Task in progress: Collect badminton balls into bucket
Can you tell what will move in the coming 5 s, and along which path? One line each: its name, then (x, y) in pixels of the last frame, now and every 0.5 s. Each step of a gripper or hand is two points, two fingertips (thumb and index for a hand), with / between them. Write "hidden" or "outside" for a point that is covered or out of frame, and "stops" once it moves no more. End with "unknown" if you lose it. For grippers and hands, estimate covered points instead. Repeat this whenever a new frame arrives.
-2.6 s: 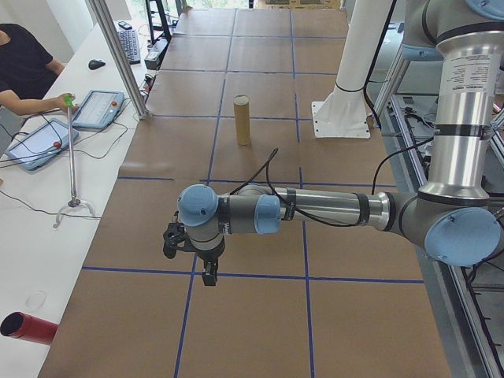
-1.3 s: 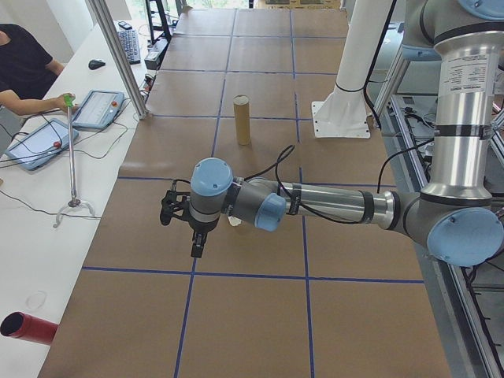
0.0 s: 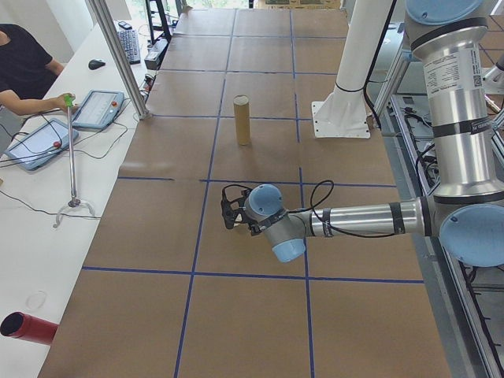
white shuttlecock: (234, 217) (234, 217) (234, 217) (235, 217) (237, 217) (239, 217) hidden hidden hidden hidden (254, 126)
black two-finger gripper: (253, 233)/(246, 219) (251, 231)/(245, 217) (250, 229)/(243, 215) (248, 227)/(242, 214) (246, 224)/(242, 215) (244, 219)/(242, 215) (248, 204)/(246, 199) (253, 188)/(250, 184) (255, 167)/(253, 163) (256, 144)/(255, 140) (257, 124)/(257, 120)

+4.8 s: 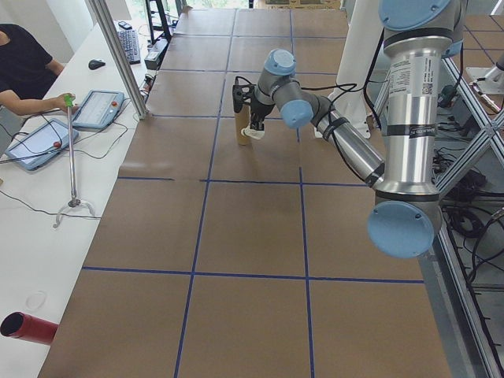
white shuttlecock: (253, 133) (254, 117) (256, 101) (251, 90) (242, 83) (237, 81) (238, 88) (239, 92) (240, 97) stops
black two-finger gripper: (257, 131)/(257, 127) (256, 115)/(257, 112) (256, 99)/(257, 96) (251, 89)/(252, 87) (243, 81)/(245, 80) (239, 79)/(241, 79) (238, 85)/(243, 85) (238, 83)/(248, 83) (237, 81)/(252, 80) (223, 87)/(241, 84) (200, 98)/(218, 91)

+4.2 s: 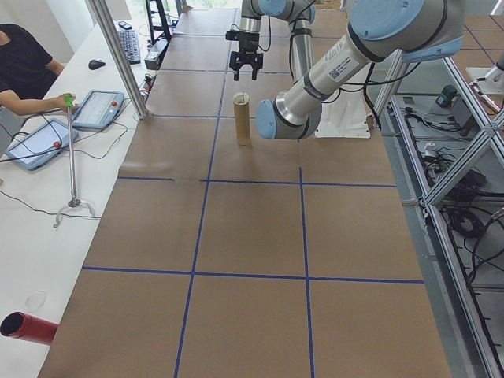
black two-finger gripper: (236, 80)/(254, 80) (214, 92)/(232, 87) (197, 111)/(214, 101) (195, 155)/(208, 137) (196, 199)/(205, 180) (198, 244)/(204, 230) (201, 281)/(204, 272) (208, 291)/(210, 281) (213, 297)/(215, 286) (217, 298)/(218, 287) (220, 297)/(221, 286)

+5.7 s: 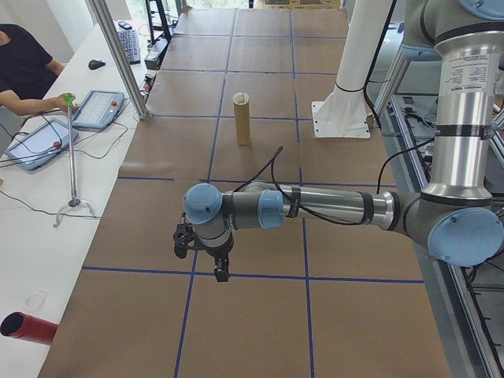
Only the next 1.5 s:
person's hand: (72, 96)/(76, 106) (68, 97)/(72, 108) (64, 99)/(67, 109) (60, 100)/(63, 110)

